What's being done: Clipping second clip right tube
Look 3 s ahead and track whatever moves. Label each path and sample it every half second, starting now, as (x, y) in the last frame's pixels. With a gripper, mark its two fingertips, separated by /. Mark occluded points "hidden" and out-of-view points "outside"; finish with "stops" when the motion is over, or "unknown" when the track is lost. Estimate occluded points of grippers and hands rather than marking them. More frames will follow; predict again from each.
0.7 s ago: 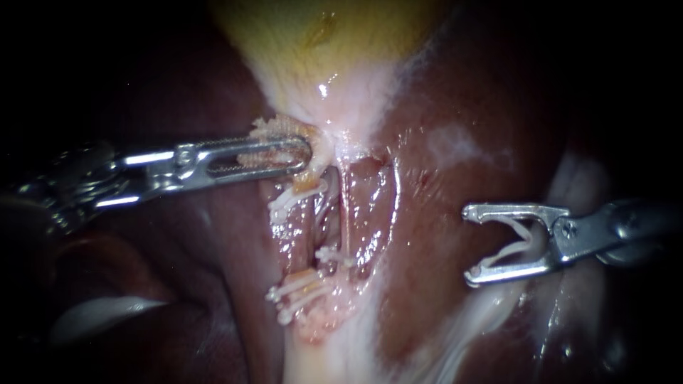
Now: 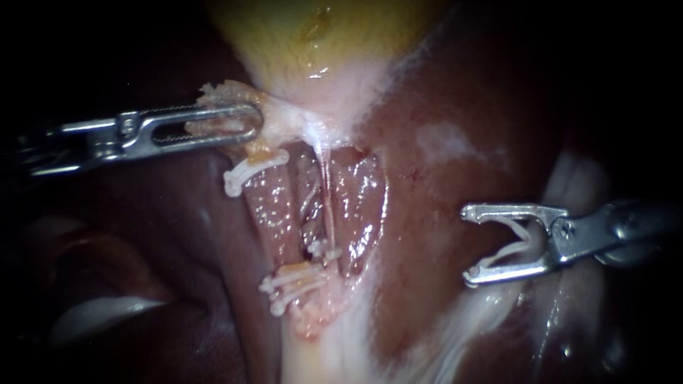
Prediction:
white surgical clip: (506, 241) (483, 237) (426, 235) (376, 221) (344, 229) (336, 239) (329, 248)
right gripper: (462, 212)/(464, 278) (442, 208)/(442, 273) (387, 210)/(381, 269) (345, 203)/(334, 247) (316, 211)/(302, 252) (305, 221)/(298, 261) (295, 232)/(293, 271)

